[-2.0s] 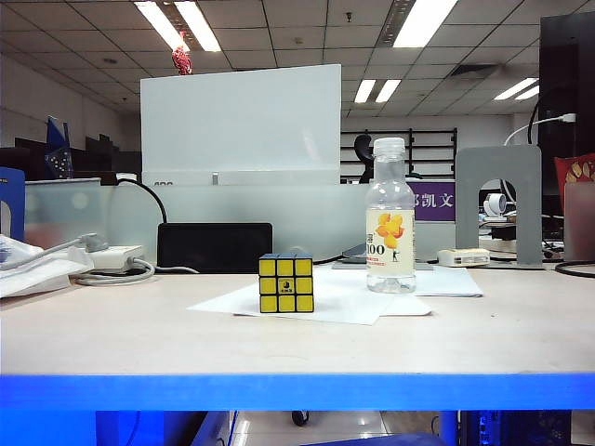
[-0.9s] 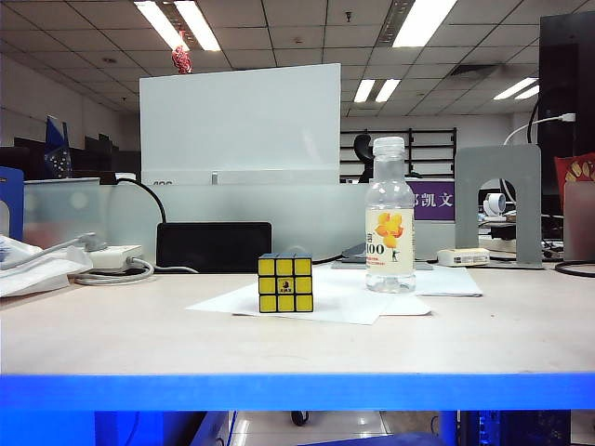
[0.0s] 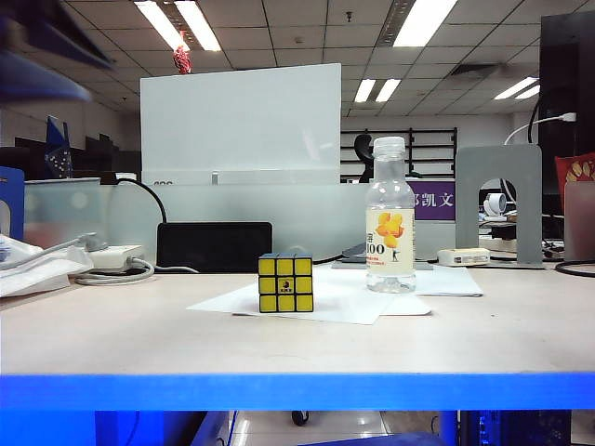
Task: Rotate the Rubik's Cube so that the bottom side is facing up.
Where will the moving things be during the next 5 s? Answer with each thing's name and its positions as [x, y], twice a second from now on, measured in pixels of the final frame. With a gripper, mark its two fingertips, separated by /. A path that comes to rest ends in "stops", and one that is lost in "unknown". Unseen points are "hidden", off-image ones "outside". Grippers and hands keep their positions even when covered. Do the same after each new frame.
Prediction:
robot's left gripper: [90, 97]/[115, 71] [202, 144]/[224, 114] [210, 174]/[235, 148] [229, 199]/[256, 179] [299, 205]/[329, 182] [266, 239]/[327, 205] [254, 236]/[317, 206] [264, 244]/[328, 220] [258, 263]/[323, 242] [257, 269]/[322, 252] [265, 293]/[331, 275]
robot's right gripper: outside outside outside [580, 33]/outside [574, 42]/outside [568, 38]/[590, 76] [566, 36]/[588, 76] stops

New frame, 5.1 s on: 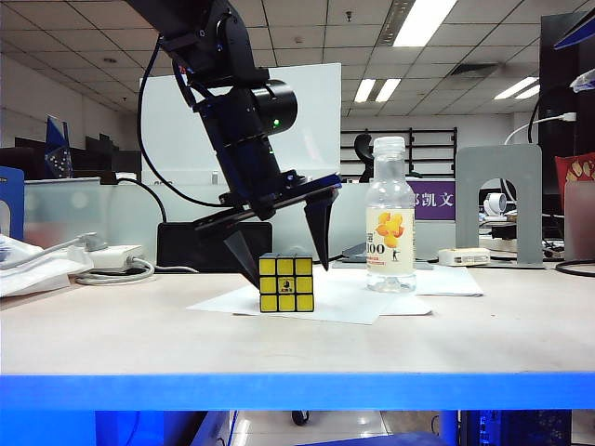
Rubik's Cube: [286, 283] [293, 283] [297, 283] [303, 282] [312, 280] [327, 275] [371, 239] [407, 188] [429, 115] [457, 71] [477, 39]
robot's left gripper: [269, 290]/[334, 272] [281, 279]/[335, 263] [286, 275]/[328, 263] [298, 274]/[339, 258] [304, 272]/[345, 255] [315, 273]/[355, 250] [362, 245]/[395, 209] [400, 199]/[422, 150] [419, 126]/[430, 69] [458, 80]/[466, 17] [467, 44]/outside
robot's right gripper: [564, 35]/[585, 75] [564, 36]/[585, 76] [564, 36]/[585, 76] [564, 36]/[585, 76] [564, 40]/[586, 79] [564, 40]/[586, 79] [562, 47]/[584, 86] [529, 67]/[547, 106] [521, 36]/[536, 87] outside/[525, 79] outside/[522, 72]

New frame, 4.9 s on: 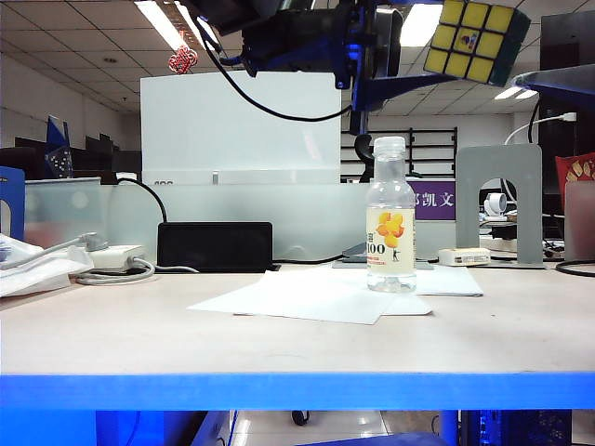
Rubik's Cube: [477, 42] [477, 22] [504, 4] [510, 0] [498, 1] [500, 4] [496, 0] [501, 10] [489, 37] [467, 66] [445, 110]
robot's left gripper: [468, 56]/outside [466, 29]/outside [502, 8]/outside [494, 10]/outside [479, 17]/outside [466, 50]/outside [426, 88]/[444, 5] [285, 173]/[343, 139] [248, 184]/[311, 171] [238, 147]/[299, 134] [208, 68]/[270, 52]
robot's right gripper: outside/[523, 76] outside/[527, 63] outside/[505, 27] outside/[510, 21] outside/[517, 13] outside/[518, 18] outside/[514, 13] outside/[522, 34] [474, 5]/[514, 54] [439, 35]/[487, 74] [416, 73]/[467, 102]

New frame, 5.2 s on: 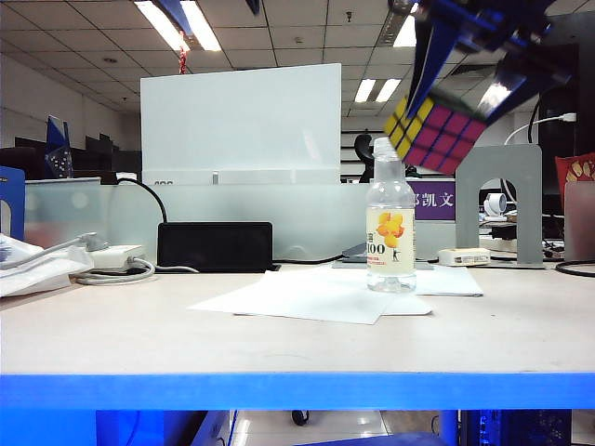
Rubik's Cube: [435, 130] [414, 195] [386, 254] [381, 278] [375, 273] [375, 273] [386, 290] stops
robot's left gripper: [189, 29]/[253, 8] outside outside outside outside outside outside outside outside outside outside
robot's right gripper: [407, 113]/[459, 137] [378, 166]/[428, 185] [361, 247]/[414, 258] [349, 272]/[403, 282] [355, 272]/[409, 279] [353, 273]/[406, 279] [359, 283]/[412, 287] [340, 282]/[409, 290] [320, 266]/[386, 276] [299, 146]/[359, 167] outside

